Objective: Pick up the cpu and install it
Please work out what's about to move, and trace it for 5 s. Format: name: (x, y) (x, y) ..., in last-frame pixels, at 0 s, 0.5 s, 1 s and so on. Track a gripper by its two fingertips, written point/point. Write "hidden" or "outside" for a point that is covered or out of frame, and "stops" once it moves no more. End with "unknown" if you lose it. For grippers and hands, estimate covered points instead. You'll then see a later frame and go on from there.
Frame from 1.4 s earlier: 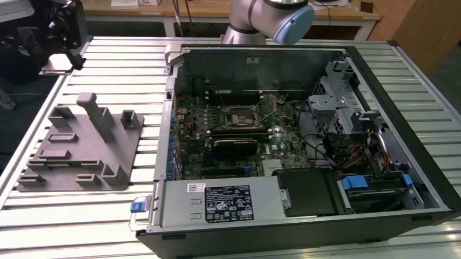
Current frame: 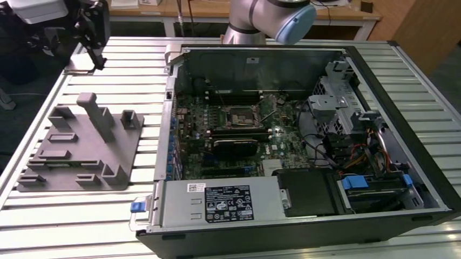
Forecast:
silver square CPU: (80, 64) (88, 64) (95, 63) (103, 63) (111, 63) (119, 63) (127, 63) (134, 63) (141, 63) (149, 64) (157, 65)
gripper: (99, 66)/(71, 66) (107, 66)/(79, 66) (114, 66)/(86, 66) (121, 66)/(94, 66) (129, 66)/(101, 66) (137, 66)/(109, 66) (145, 66)/(117, 65) (151, 66)/(124, 66) (158, 66)/(131, 66) (166, 66)/(138, 66) (171, 66)/(144, 66)

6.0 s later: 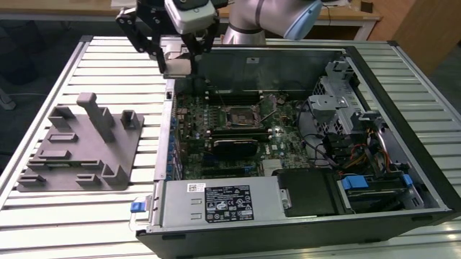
silver square CPU: (177, 68) (187, 71) (196, 75) (206, 79) (214, 83) (221, 86) (227, 89) (229, 91) (231, 93) (233, 94) (235, 94)
gripper: (192, 70)/(166, 70) (204, 74)/(178, 73) (214, 77)/(189, 77) (222, 81)/(197, 81) (227, 85)/(202, 85) (233, 88)/(209, 88) (238, 91)/(215, 91) (241, 93)/(218, 93) (242, 94)/(220, 95) (243, 95)/(222, 96) (245, 95)/(223, 96)

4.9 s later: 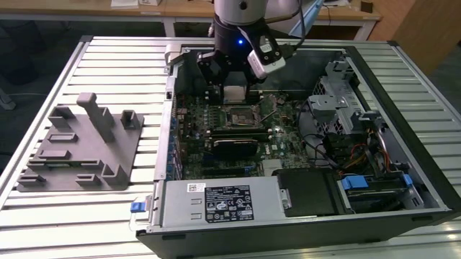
silver square CPU: (235, 94) (237, 94) (240, 95) (242, 95) (244, 96) stops
gripper: (244, 95)/(223, 96) (246, 95)/(225, 96) (249, 95)/(229, 96) (252, 96)/(232, 97) (254, 98)/(234, 98) stops

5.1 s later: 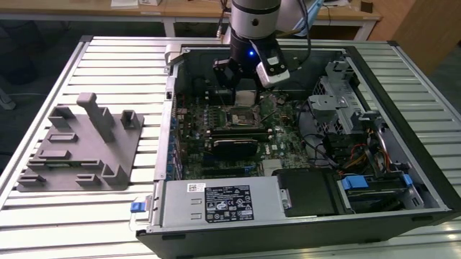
gripper: (254, 101)/(235, 99) (255, 102)/(235, 99) (255, 103)/(236, 99) (255, 104)/(236, 99) (255, 105)/(237, 98) (254, 106)/(237, 98) (254, 107)/(238, 98) (254, 108)/(239, 99) stops

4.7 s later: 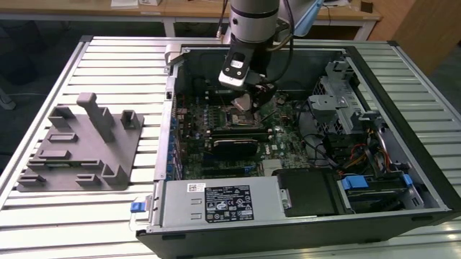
gripper: (252, 110)/(240, 99) (252, 111)/(241, 99) (251, 112)/(242, 100) (250, 113)/(243, 100) (249, 115)/(244, 101) (248, 116)/(244, 102) (247, 117)/(245, 103) stops

